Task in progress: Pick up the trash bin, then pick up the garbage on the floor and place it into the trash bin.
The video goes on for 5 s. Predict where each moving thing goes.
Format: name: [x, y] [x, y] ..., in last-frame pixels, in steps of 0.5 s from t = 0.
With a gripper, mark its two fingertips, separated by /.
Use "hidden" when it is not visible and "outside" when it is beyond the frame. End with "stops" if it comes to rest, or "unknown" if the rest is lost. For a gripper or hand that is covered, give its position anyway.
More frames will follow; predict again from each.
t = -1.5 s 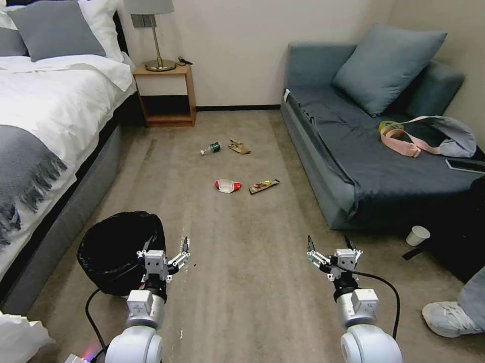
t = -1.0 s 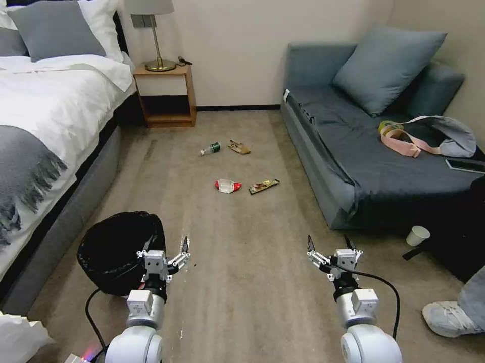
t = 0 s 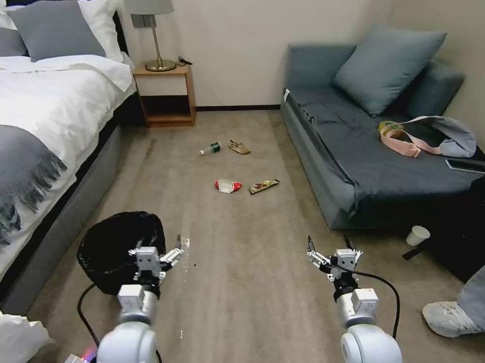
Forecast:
robot's left gripper: [147, 239]/[181, 239] [113, 236]/[149, 229] [91, 226]/[129, 217] [80, 230]/[117, 219] [50, 230]/[89, 219] [57, 242]/[93, 232] [67, 251]/[101, 242] [78, 254]/[102, 247] [85, 257]/[94, 254] [83, 256]/[86, 256] [75, 246]/[77, 246]
robot's right gripper: [344, 238]/[310, 239] [349, 244]/[315, 241] [344, 248]/[310, 248] [341, 250]/[307, 250] [335, 251]/[303, 251] [332, 251]/[300, 252] [331, 253]/[299, 254] [333, 248]/[300, 249] [331, 253]/[298, 254] [324, 259]/[292, 261] [321, 257]/[289, 257]

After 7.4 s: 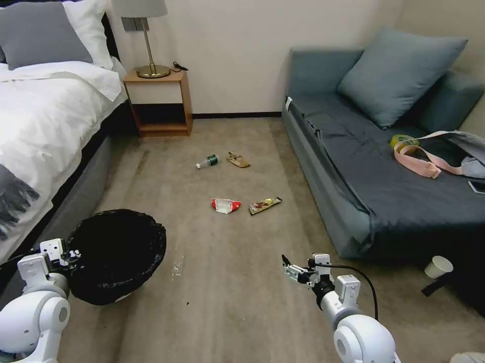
trash bin with black liner: [116, 257] [117, 259] [117, 259] [115, 259] [114, 260] [109, 261] [101, 263] [99, 267] [102, 272] stops
red and white wrapper: [226, 206] [225, 219] [224, 234] [222, 253] [222, 273] [221, 286] [221, 293] [221, 297] stops
yellow snack wrapper: [265, 205] [267, 219] [268, 234] [270, 253] [273, 273] [274, 286] [275, 293] [276, 297] stops
plastic bottle with green label: [208, 162] [207, 171] [205, 180] [203, 192] [201, 204] [200, 211] [199, 215] stops
robot's left gripper: [72, 249]/[74, 248] [73, 251]/[75, 250] [73, 251]/[75, 250] [71, 251]/[73, 251] [70, 252]/[72, 251] [69, 253]/[71, 252] [57, 257]/[59, 257] [49, 259]/[52, 259] [56, 267]/[58, 266] [52, 271]/[54, 270] [55, 269]/[57, 268]
robot's right gripper: [314, 256]/[284, 257] [311, 259]/[281, 261] [309, 260]/[279, 262] [306, 261]/[276, 264] [303, 263]/[273, 267] [298, 264]/[269, 268] [279, 254]/[252, 262] [246, 251]/[226, 270] [245, 268]/[232, 292] [222, 283]/[210, 309] [231, 287]/[219, 312]

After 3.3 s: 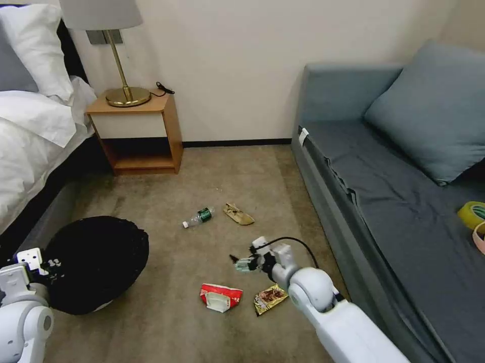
trash bin with black liner: [96, 265] [103, 271] [100, 274] [100, 274] [102, 272] [102, 271] [106, 271] [110, 270] [114, 269] [115, 269] [122, 268]
red and white wrapper: [221, 297] [221, 297] [221, 297] [221, 297] [221, 297] [215, 294] [188, 271] [162, 248] [140, 233] [140, 254] [133, 273]
robot's left gripper: [50, 258]/[52, 257] [55, 264]/[57, 263] [53, 271]/[55, 271] [53, 270]/[55, 269] [56, 267]/[58, 266] [55, 266]/[57, 266] [55, 265]/[57, 265] [63, 263]/[65, 263] [69, 263]/[71, 262] [70, 263]/[72, 262] [74, 261]/[76, 260]
robot's right gripper: [256, 242]/[232, 257] [245, 262]/[229, 286] [230, 281]/[218, 307] [229, 286]/[216, 313] [231, 294]/[222, 313] [228, 302]/[225, 307] [229, 293]/[229, 293] [208, 235]/[208, 235] [144, 247]/[144, 248] [143, 253]/[140, 257] [163, 243]/[148, 263]

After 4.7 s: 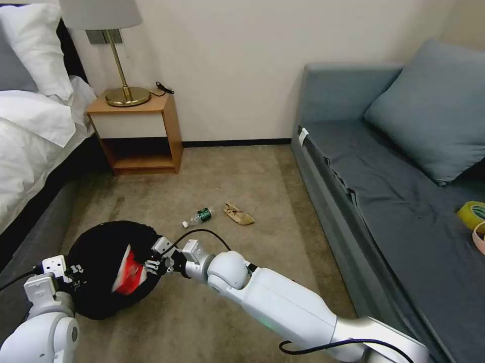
trash bin with black liner: [116, 269] [125, 268] [134, 267] [133, 271] [139, 270] stops
red and white wrapper: [130, 271] [135, 274] [141, 277] [138, 280] [144, 280] stops
yellow snack wrapper: hidden hidden [276, 297] [276, 297] [276, 297] [274, 297] [273, 296] [273, 294] [273, 292] [273, 291] [272, 286]
robot's left gripper: [71, 262]/[73, 262] [77, 261]/[79, 261] [91, 259]/[93, 258] [91, 263]/[93, 262] [97, 262]/[99, 262] [97, 264]/[99, 263] [98, 264]/[99, 263] [98, 262]/[100, 262] stops
robot's right gripper: [145, 250]/[138, 260] [192, 241]/[175, 265] [265, 280]/[254, 307] [276, 287]/[266, 313] [285, 286]/[277, 313] [287, 284]/[279, 310] [284, 282]/[275, 306] [281, 280]/[272, 304] [280, 281]/[274, 301] [284, 285]/[282, 292] [282, 290]/[282, 290]

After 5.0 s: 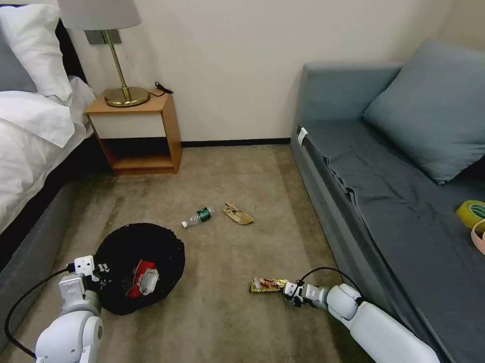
trash bin with black liner: [140, 268] [142, 267] [148, 262] [151, 259] [145, 257] [136, 257] [132, 258] [131, 259] stops
red and white wrapper: [143, 278] [145, 278] [150, 273] [152, 270] [144, 270] [135, 271] [131, 272] [130, 273] [129, 274] stops
yellow snack wrapper: [272, 286] [250, 248] [182, 234] [148, 239] [155, 257] [150, 261] [146, 261] stops
plastic bottle with green label: [199, 218] [199, 218] [199, 218] [199, 218] [199, 218] [199, 218] [198, 218] [198, 219] [198, 219] [196, 232] [193, 247]
robot's left gripper: [99, 260]/[101, 259] [101, 259]/[102, 259] [111, 252]/[113, 251] [112, 249]/[113, 249] [110, 248]/[111, 248] [93, 248]/[95, 248] [93, 248]/[95, 248] [88, 250]/[89, 249] stops
robot's right gripper: [282, 290]/[282, 290] [263, 258]/[263, 258] [197, 234]/[197, 234] [155, 246]/[155, 247] [164, 249]/[155, 260] [256, 227]/[239, 245] [295, 230]/[276, 244] [287, 231]/[267, 245] [287, 232]/[268, 247] [287, 232]/[268, 247] [276, 229]/[259, 246]

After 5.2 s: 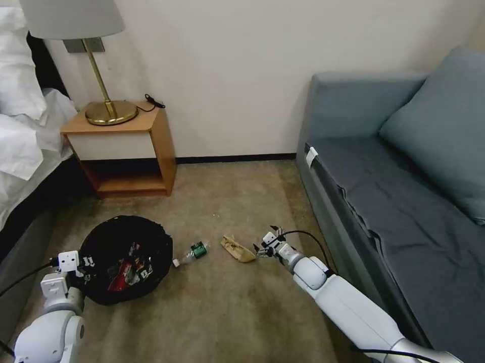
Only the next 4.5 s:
trash bin with black liner: [126, 260] [125, 259] [126, 260] [129, 260] [125, 259] [119, 260] stops
plastic bottle with green label: [192, 253] [189, 273] [186, 297] [181, 322] stops
robot's left gripper: [85, 251]/[87, 251] [84, 250]/[86, 250] [85, 250]/[87, 250] [90, 251]/[91, 251] [86, 251]/[87, 250] [76, 254]/[78, 254] stops
robot's right gripper: [272, 227]/[255, 245] [266, 226]/[249, 245] [261, 227]/[245, 247] [250, 229]/[235, 251] [216, 246]/[209, 273] [192, 277]/[194, 307] [186, 297]/[191, 328] [184, 303]/[191, 334] [180, 314]/[185, 336] [186, 320]/[187, 326]

